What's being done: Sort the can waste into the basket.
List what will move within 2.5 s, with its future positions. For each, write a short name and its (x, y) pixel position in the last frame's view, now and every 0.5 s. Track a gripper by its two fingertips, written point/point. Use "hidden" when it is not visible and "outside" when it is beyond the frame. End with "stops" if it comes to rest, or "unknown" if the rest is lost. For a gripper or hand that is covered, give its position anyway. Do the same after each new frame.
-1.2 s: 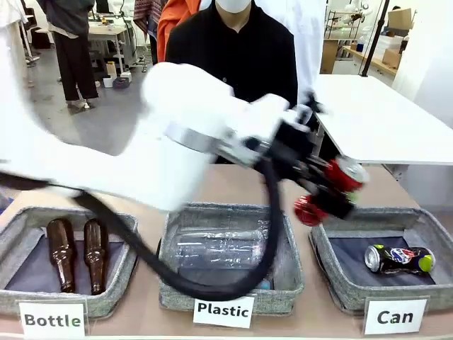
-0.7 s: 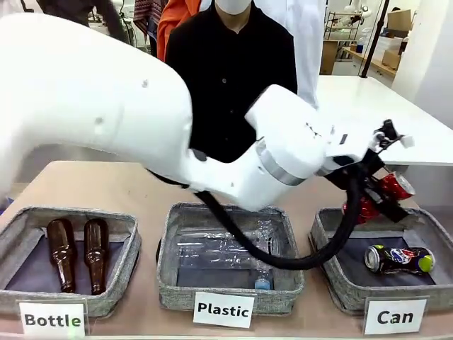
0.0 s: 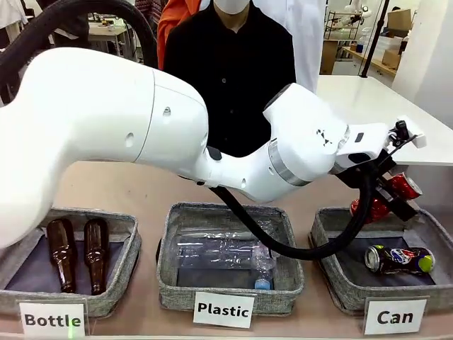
crushed red can: (386, 199) (390, 205) (358, 237) (355, 243) (353, 247) (353, 247)
black Pepsi can: (400, 259) (400, 259) (403, 265) stops
robot's left gripper: (406, 209)/(405, 208) (412, 218)/(405, 209) (413, 219)/(397, 198) (405, 202)/(386, 181) (328, 157)/(306, 151) (138, 122)/(139, 140)
robot's right gripper: outside outside outside outside outside (373, 175)/(381, 136)

